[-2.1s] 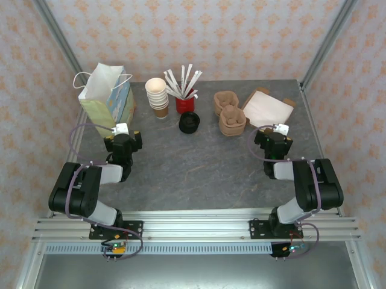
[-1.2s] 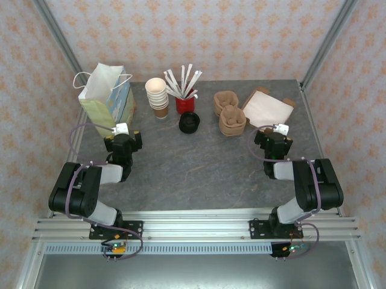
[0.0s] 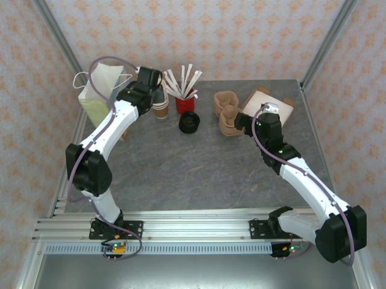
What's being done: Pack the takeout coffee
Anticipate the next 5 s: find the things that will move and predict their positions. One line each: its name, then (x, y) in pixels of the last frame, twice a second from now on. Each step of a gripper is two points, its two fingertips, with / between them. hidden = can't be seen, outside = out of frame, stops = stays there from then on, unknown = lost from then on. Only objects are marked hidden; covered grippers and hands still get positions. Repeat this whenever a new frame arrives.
white paper cup: (156, 91) (156, 91) (156, 91) (157, 91) (158, 92) (156, 86) (154, 78) (169, 111) (191, 157) (196, 165) (194, 165)
robot's left gripper: (147, 93)/(157, 92) (142, 90)/(151, 88) (144, 90)/(150, 89) (145, 89)/(148, 88) (146, 88)/(147, 88) (145, 85)/(146, 85) (137, 68)/(137, 68) (156, 110)/(156, 110) (186, 156)/(186, 156) (184, 158)/(186, 159) (170, 148)/(183, 150)
robot's right gripper: (242, 115)/(263, 120) (239, 116)/(260, 122) (236, 119)/(256, 124) (234, 122)/(254, 127) (234, 122)/(254, 127) (234, 121)/(254, 127) (234, 121)/(255, 126) (235, 117)/(256, 122) (234, 121)/(255, 125) (233, 121)/(255, 126) (215, 124)/(235, 125)

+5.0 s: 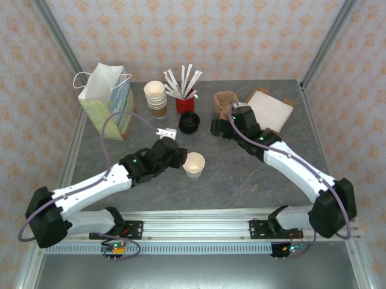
black cup lid: (189, 122) (189, 122) (189, 122) (189, 122) (189, 121) (190, 120) (190, 117) (189, 118) (187, 103) (183, 91) (182, 88)
robot's left gripper: (170, 148)/(183, 150) (153, 140)/(168, 140) (153, 140)/(167, 140) (153, 140)/(167, 139) (152, 142)/(166, 141) (152, 143)/(166, 142) (151, 142)/(166, 141) (162, 138)/(175, 134) (166, 119)/(174, 113) (169, 98)/(170, 88) (174, 90)/(173, 77)
robot's right gripper: (216, 124)/(236, 125) (198, 121)/(209, 122) (195, 117)/(202, 119) (197, 119)/(202, 120) (198, 119)/(201, 120) (198, 119)/(201, 120) (200, 117)/(202, 117) (197, 120)/(200, 120) (195, 108)/(196, 110) (189, 97)/(190, 98) (188, 93)/(188, 94)

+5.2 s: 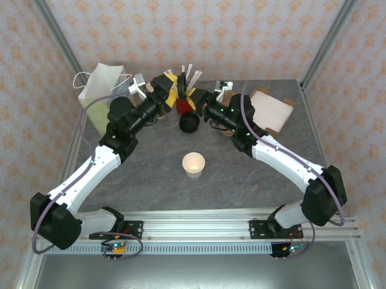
black cup lid: (182, 87) (181, 86) (180, 86) (180, 86) (180, 91) (188, 120) (189, 152) (195, 159) stops
robot's left gripper: (176, 90)/(176, 77) (178, 90)/(178, 77) (178, 89)/(178, 78) (178, 90)/(178, 78) (178, 90)/(178, 80) (173, 118)/(185, 114) (179, 146)/(193, 150) (186, 152)/(199, 159) (188, 153)/(201, 160) stops
robot's right gripper: (187, 93)/(187, 94) (185, 93)/(185, 95) (184, 93)/(185, 94) (184, 93)/(185, 94) (184, 90)/(185, 95) (224, 94)/(233, 101) (221, 134)/(242, 137) (229, 136)/(250, 139) stops

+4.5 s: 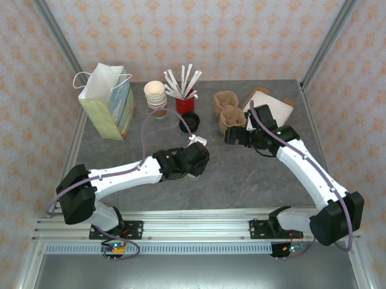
robot's left gripper: (189, 155)/(201, 161) (189, 155)/(202, 161) (189, 157)/(202, 162) (189, 157)/(201, 163) (188, 158)/(201, 164) (188, 156)/(201, 162) (187, 156)/(202, 163) (186, 157)/(202, 165) (179, 147)/(198, 153) (141, 143)/(160, 141) (138, 145)/(157, 143)
robot's right gripper: (229, 137)/(250, 140) (229, 138)/(249, 141) (228, 139)/(249, 142) (228, 139)/(249, 142) (227, 140)/(247, 143) (227, 140)/(247, 143) (227, 140)/(247, 143) (228, 141)/(249, 143) (220, 146)/(240, 143) (194, 169)/(207, 153) (189, 171)/(199, 154)

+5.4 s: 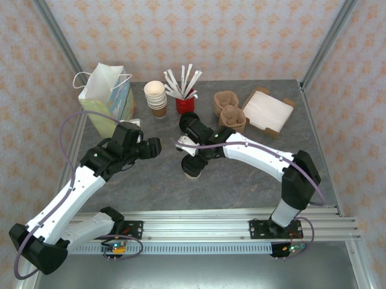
robot's left gripper: (138, 145)/(157, 143) (138, 145)/(157, 143) (138, 146)/(156, 144) (136, 149)/(155, 147) (137, 149)/(155, 147) (136, 149)/(155, 146) (136, 148)/(155, 146) (129, 129)/(150, 129) (104, 95)/(124, 93) (107, 97)/(120, 97) (113, 97)/(113, 97)
robot's right gripper: (190, 170)/(198, 155) (191, 169)/(198, 157) (191, 169)/(198, 158) (190, 169)/(197, 158) (188, 168)/(197, 155) (190, 167)/(201, 153) (189, 164)/(201, 150) (207, 132)/(226, 124) (209, 126)/(229, 121) (209, 130)/(230, 124) (211, 130)/(232, 124)

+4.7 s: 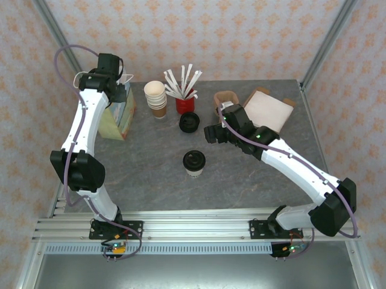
white paper cup: (194, 164) (194, 164) (194, 164) (194, 164) (194, 165) (189, 165) (178, 167) (173, 168) (173, 168) (173, 168) hidden
black cup lid: (194, 160) (194, 160) (194, 160) (194, 160) (194, 160) (188, 161) (177, 163) (173, 164) (173, 164) hidden hidden
colorful paper bag: (109, 102) (109, 105) (136, 128) (130, 129) (125, 126) (119, 120) (112, 105) (123, 93) (196, 111) (220, 130) (217, 135)
robot's left gripper: (110, 95)/(116, 96) (114, 105)/(114, 105) (135, 133)/(136, 133) (131, 132)/(131, 132) (124, 125)/(124, 125) (119, 122)/(120, 122) (112, 114)/(112, 114) (123, 100)/(123, 100) (194, 116)/(194, 116) (220, 139)/(220, 140) (226, 149)/(228, 150)
robot's right gripper: (209, 130)/(230, 124) (214, 130)/(234, 124) (224, 122)/(245, 120) (210, 139)/(227, 139) (195, 155)/(210, 158) (186, 156)/(199, 159) (171, 165)/(185, 168) (205, 130)/(220, 135) (247, 116)/(264, 125) (257, 116)/(274, 125) (238, 133)/(253, 140)

